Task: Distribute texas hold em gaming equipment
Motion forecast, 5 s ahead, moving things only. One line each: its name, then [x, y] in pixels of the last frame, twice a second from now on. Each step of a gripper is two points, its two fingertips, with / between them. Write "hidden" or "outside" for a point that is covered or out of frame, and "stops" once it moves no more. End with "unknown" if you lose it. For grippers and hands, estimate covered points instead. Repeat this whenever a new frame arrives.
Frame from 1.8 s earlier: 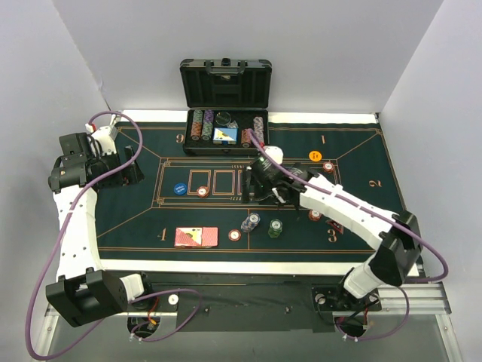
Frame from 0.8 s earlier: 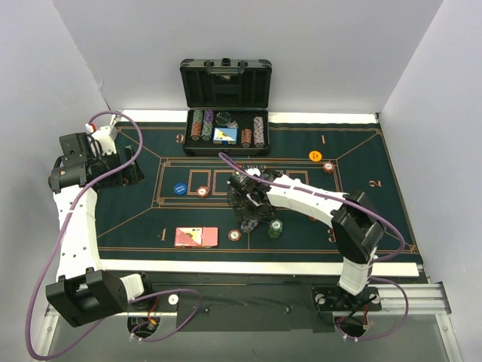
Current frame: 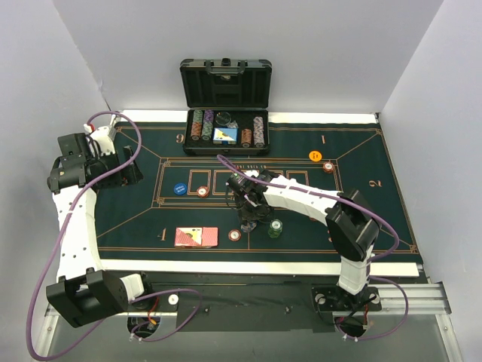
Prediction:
blue and white chip stack: [252, 219] [248, 215] [235, 206] [213, 202] [202, 208] [196, 206] stops
right gripper: [244, 221]/[258, 219] [241, 216]/[255, 214] [228, 208]/[242, 205] [206, 203]/[220, 200] [195, 208]/[209, 205] [189, 207]/[203, 204] [188, 206]/[205, 200] [211, 208]/[233, 202] [233, 214]/[255, 210] [237, 221]/[259, 218] [238, 225]/[260, 221]

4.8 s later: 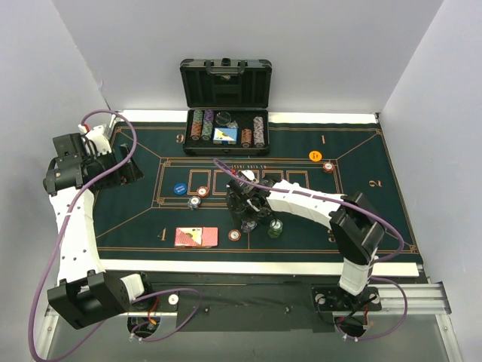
blue and white chip stack: [251, 222] [250, 223] [250, 223] [249, 223] [252, 215] [269, 185] [302, 161] [305, 163] [309, 164] hidden [309, 164]
right gripper: [238, 225]/[260, 221] [239, 225]/[259, 221] [240, 225]/[258, 222] [242, 225]/[257, 222] [244, 216]/[259, 215] [262, 184]/[276, 185] [295, 158]/[309, 162] [296, 158]/[314, 164] [297, 158]/[318, 165] [251, 170]/[273, 171] [231, 219]/[254, 217]

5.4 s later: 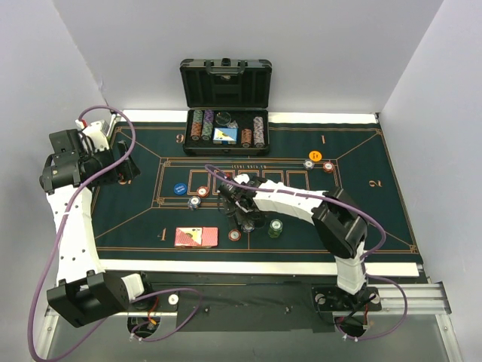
blue and white chip stack: [248, 226] [249, 226] [250, 226] [261, 211] [310, 190] [331, 203] [331, 207] [331, 207] [331, 207] hidden hidden
right gripper: [236, 227]/[258, 224] [241, 228]/[257, 225] [243, 227]/[258, 225] [253, 212]/[268, 211] [303, 188]/[317, 191] [325, 199]/[338, 206] [324, 203]/[338, 209] [320, 199]/[339, 209] [299, 187]/[319, 196] [266, 216]/[288, 219] [262, 224]/[285, 226]

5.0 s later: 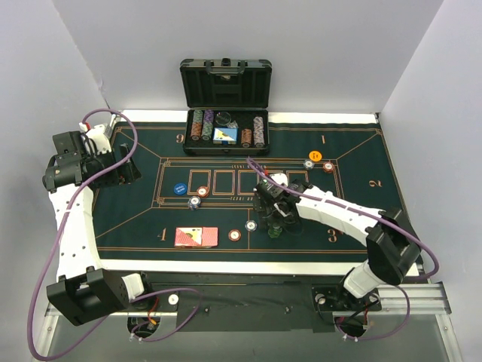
green chip stack: [276, 225] [276, 225] [276, 225] [265, 213] [241, 198] [220, 200] [211, 201] stops
right gripper: [262, 224]/[285, 225] [267, 225]/[283, 226] [267, 225]/[282, 226] [258, 213]/[273, 213] [234, 199]/[249, 197] [213, 202]/[227, 199] [204, 203]/[219, 200] [202, 202]/[223, 198] [232, 200]/[254, 198] [254, 214]/[276, 215] [263, 224]/[284, 226]

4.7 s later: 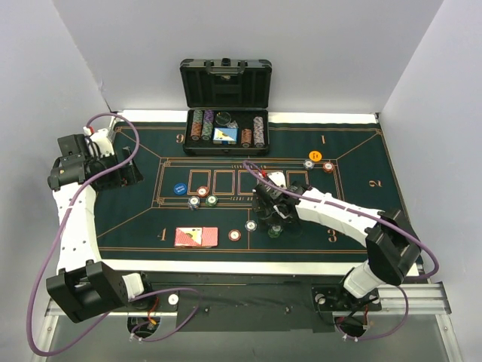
green chip stack: [276, 228] [276, 228] [276, 228] [275, 225] [286, 201] [306, 178] [315, 174] [315, 174] hidden hidden hidden
green poker chip: [275, 229] [275, 229] [275, 229] [275, 226] [286, 206] [299, 196] [301, 204] [301, 204] [301, 204] [301, 202] [307, 187]
right gripper: [261, 222]/[284, 223] [264, 226]/[284, 227] [266, 228]/[283, 229] [267, 225]/[282, 226] [278, 200]/[293, 202] [298, 174]/[314, 178] [306, 169]/[324, 175] [300, 180]/[320, 186] [292, 201]/[311, 206] [293, 201]/[307, 204] [300, 185]/[314, 190]

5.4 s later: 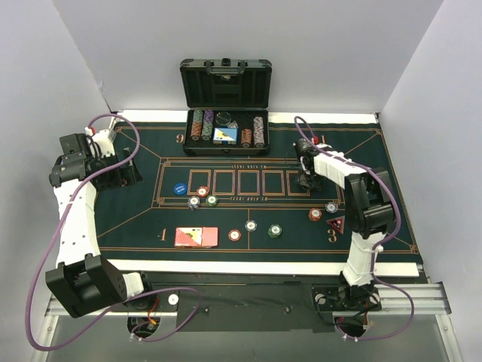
green chip stack: [275, 231] [275, 231] [275, 231] [275, 231] [275, 231] [275, 231] [275, 231] [295, 222] [322, 233] stops
red chip stack: [315, 215] [315, 215] [314, 221] [314, 222] [314, 222] [314, 222] [314, 222] [314, 222] hidden [308, 223] [308, 223]
left gripper: [139, 181]/[127, 184] [139, 181]/[127, 185] [139, 182]/[127, 185] [139, 182]/[127, 186] [139, 182]/[127, 186] [139, 182]/[127, 186] [139, 182]/[127, 186] [139, 182]/[127, 186] [140, 182]/[128, 186] [149, 188]/[136, 192] [168, 199]/[154, 204]
right gripper: [299, 183]/[317, 189] [298, 195]/[317, 202] [303, 209]/[322, 216] [279, 209]/[300, 213] [262, 224]/[285, 225] [263, 229]/[284, 230] [267, 231]/[282, 232] [287, 220]/[302, 224] [315, 229]/[329, 236] [315, 225]/[331, 235] [313, 210]/[331, 222]

